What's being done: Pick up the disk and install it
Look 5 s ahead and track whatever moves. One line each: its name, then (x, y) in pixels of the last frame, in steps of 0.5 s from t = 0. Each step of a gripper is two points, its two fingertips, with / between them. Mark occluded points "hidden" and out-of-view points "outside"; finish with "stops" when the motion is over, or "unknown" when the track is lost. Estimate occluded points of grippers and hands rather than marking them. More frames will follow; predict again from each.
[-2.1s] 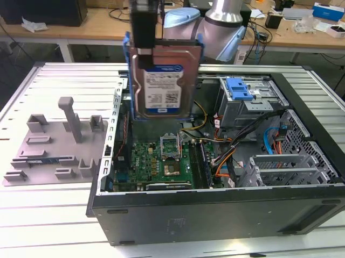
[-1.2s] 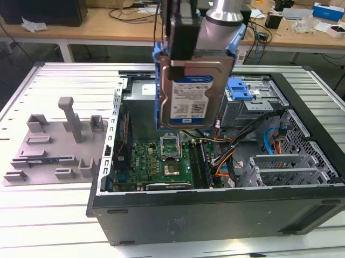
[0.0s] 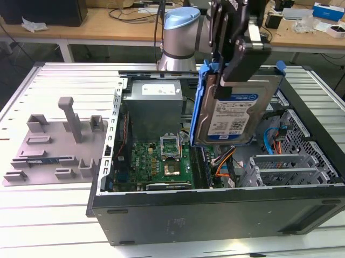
hard disk in blue caddy: (233, 108) (241, 109) (251, 109) (256, 110) (258, 110) (258, 110) (258, 110) (258, 110) (261, 113) (268, 114) (274, 116)
gripper: (215, 83)/(219, 95) (222, 84)/(226, 96) (232, 86)/(237, 97) (241, 86)/(247, 98) (241, 86)/(247, 98) (241, 86)/(247, 98) (241, 86)/(247, 98) (241, 86)/(247, 98) (244, 89)/(249, 101) (251, 90)/(257, 103) (260, 92)/(266, 104)

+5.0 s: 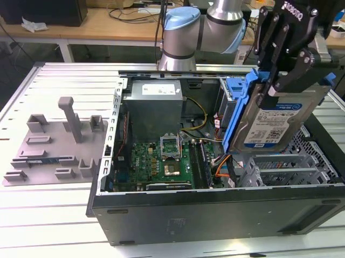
hard disk in blue caddy: (274, 116) (290, 117) (305, 119) (310, 120) (311, 120) (313, 121) (314, 121) (314, 124) (313, 126) (312, 128) (312, 129)
gripper: (260, 92)/(266, 104) (277, 94)/(285, 106) (295, 95)/(303, 108) (302, 96)/(311, 109) (302, 96)/(311, 109) (300, 96)/(309, 109) (300, 97)/(309, 110) (299, 99)/(308, 112) (299, 101)/(308, 114) (298, 104)/(307, 117) (298, 105)/(307, 118)

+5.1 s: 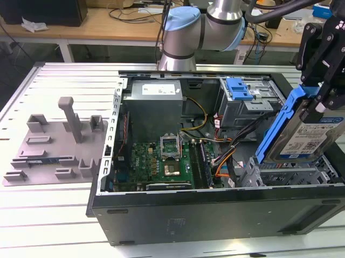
hard disk in blue caddy: (312, 129) (310, 131) (307, 134) (305, 137) (303, 139) (301, 143) (298, 147) (296, 150) (286, 162) (273, 176) (273, 176)
gripper: (298, 105)/(307, 118) (297, 107)/(306, 120) (295, 110)/(303, 123) (293, 114)/(301, 127) (291, 117)/(299, 130) (288, 120)/(296, 133) (285, 126)/(293, 139) (283, 130)/(291, 143) (282, 132)/(289, 145) (279, 125)/(294, 150) (279, 125)/(294, 150)

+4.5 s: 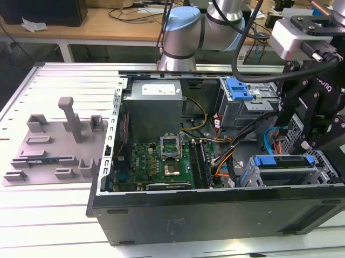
gripper: (279, 125)/(294, 150) (279, 125)/(294, 150) (279, 125)/(294, 150) (279, 125)/(293, 150) (275, 120)/(290, 144) (276, 119)/(288, 142) (271, 116)/(284, 137) (265, 106)/(276, 123) (261, 100)/(271, 115) (261, 102)/(269, 117) (269, 105)/(279, 117)

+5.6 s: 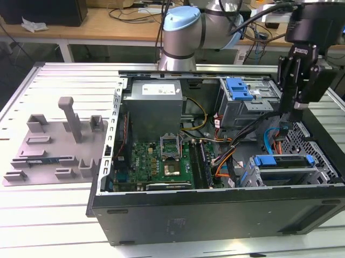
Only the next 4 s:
gripper: (283, 111)/(293, 120) (284, 109)/(293, 115) (281, 112)/(290, 118) (282, 116)/(291, 122) (282, 120)/(287, 124) (283, 120)/(288, 123) (283, 119)/(288, 122) (283, 120)/(289, 123) (283, 122)/(288, 125)

